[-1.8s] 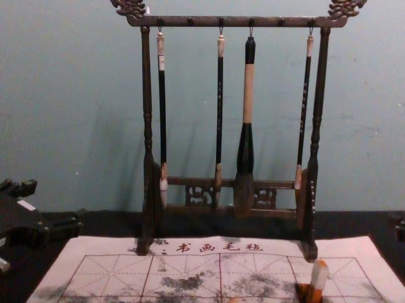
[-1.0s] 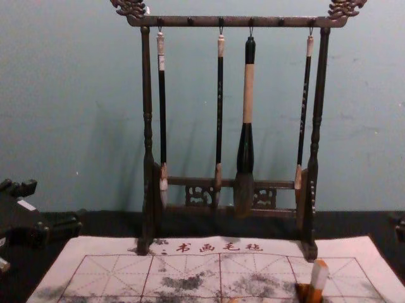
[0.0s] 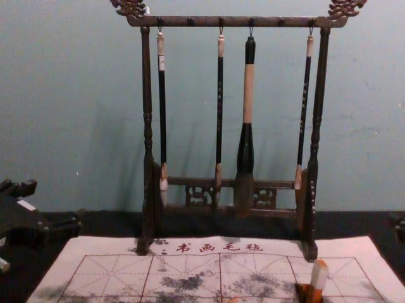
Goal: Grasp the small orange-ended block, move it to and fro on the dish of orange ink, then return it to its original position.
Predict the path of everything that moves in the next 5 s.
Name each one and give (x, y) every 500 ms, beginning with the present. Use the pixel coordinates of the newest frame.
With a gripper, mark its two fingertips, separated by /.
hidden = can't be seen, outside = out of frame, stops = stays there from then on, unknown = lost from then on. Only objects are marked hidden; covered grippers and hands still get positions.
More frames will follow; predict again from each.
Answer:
small orange-ended block: (317, 283) (317, 283) (317, 283) (317, 283) (317, 283) (317, 283) (317, 283) (317, 283) (317, 283) (318, 283) (318, 271)
robot's right gripper: (393, 217)/outside (390, 230)/outside (353, 273)/(397, 249) (309, 265)/(356, 250) (296, 269)/(346, 259) (287, 271)/(337, 263) (287, 270)/(336, 261) (294, 268)/(328, 262) (308, 266)/(318, 265) (310, 266)/(318, 265) (312, 250)/(319, 248)

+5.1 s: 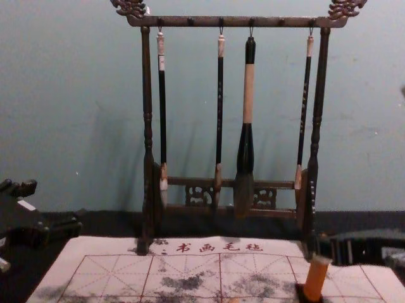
small orange-ended block: (318, 267) (301, 232) (279, 215) (245, 250) (220, 280) (218, 289) (221, 293) (229, 294) (232, 297) (232, 301) (220, 302)
robot's right gripper: (314, 239)/(321, 237) (320, 185)/(326, 183) (263, 190)/(269, 187) (220, 226)/(224, 221) (208, 257)/(212, 252) (205, 266)/(209, 260) (207, 270)/(211, 265) (216, 271)/(220, 265) (224, 272)/(228, 266) (221, 288)/(225, 281) (207, 295)/(211, 288)

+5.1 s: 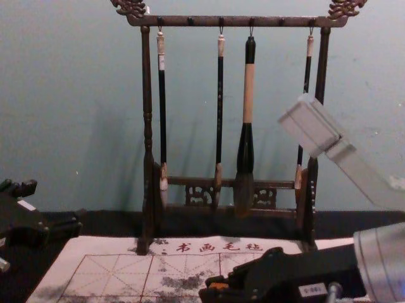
small orange-ended block: (218, 302) (207, 301) (204, 298) (208, 297) (213, 296) (218, 298) (222, 300) (219, 301) (208, 300) (211, 295) (226, 292)
robot's right gripper: (205, 295)/(209, 288) (194, 285)/(198, 279) (189, 276)/(193, 270) (194, 277)/(199, 271) (201, 272)/(206, 266) (212, 269)/(217, 264) (215, 275)/(219, 270) (204, 286)/(208, 280) (194, 282)/(198, 276) (198, 271)/(203, 266) (214, 267)/(218, 263)

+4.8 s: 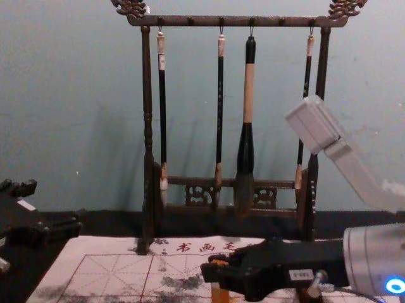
small orange-ended block: (220, 292) (234, 292) (235, 300) (220, 301) (212, 299) (213, 294) (223, 288) (235, 257) (282, 238) (326, 232) (325, 257)
robot's right gripper: (208, 269)/(212, 264) (222, 269)/(226, 264) (223, 281)/(227, 276) (205, 285)/(210, 280) (194, 279)/(199, 273) (201, 270)/(206, 265) (213, 265)/(218, 260) (221, 236)/(226, 232) (287, 186)/(293, 184) (321, 205)/(328, 203) (318, 228)/(325, 225)

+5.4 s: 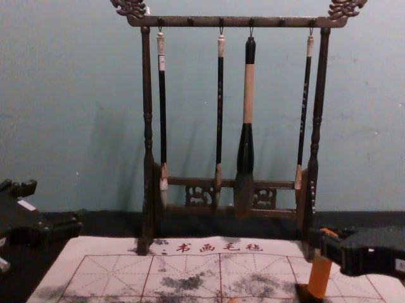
small orange-ended block: (322, 263) (320, 270) (313, 278) (314, 284) (316, 286) (318, 287) stops
robot's right gripper: (316, 233)/(323, 231) (313, 241)/(319, 238) (306, 252)/(313, 249) (306, 262)/(313, 259) (306, 263)/(313, 260) (293, 266)/(320, 255) (290, 233)/(338, 217) (350, 226)/(404, 208) (349, 270)/(399, 249) (349, 267)/(400, 246) (349, 266)/(400, 245)

